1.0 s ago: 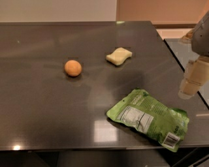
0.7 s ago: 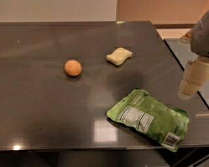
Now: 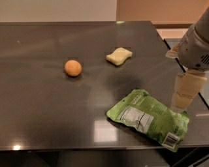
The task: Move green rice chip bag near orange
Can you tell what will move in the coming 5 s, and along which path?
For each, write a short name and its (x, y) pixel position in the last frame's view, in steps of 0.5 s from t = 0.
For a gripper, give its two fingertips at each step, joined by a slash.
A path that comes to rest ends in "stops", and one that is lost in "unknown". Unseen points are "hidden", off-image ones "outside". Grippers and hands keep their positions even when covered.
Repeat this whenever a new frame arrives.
green rice chip bag: (150, 118) (150, 118) (150, 118) (150, 118) (149, 118) (149, 117) (149, 116) (137, 105) (125, 94) (113, 88) (105, 83)
robot gripper: (177, 110)/(167, 55) (176, 124)/(163, 67) (174, 134)/(160, 77) (171, 143)/(158, 86) (167, 142)/(156, 93) (163, 136)/(155, 100) (159, 129)/(153, 106) (146, 116)/(141, 96) (133, 103)/(130, 85) (122, 96)/(119, 79) (113, 90)/(110, 75)

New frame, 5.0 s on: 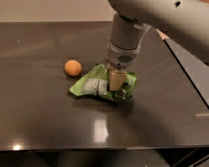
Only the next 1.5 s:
green rice chip bag: (105, 83) (101, 82) (99, 82) (98, 82)
robot gripper: (113, 90)/(110, 75) (108, 88)/(106, 73) (106, 88)/(104, 73) (105, 88)/(103, 73)

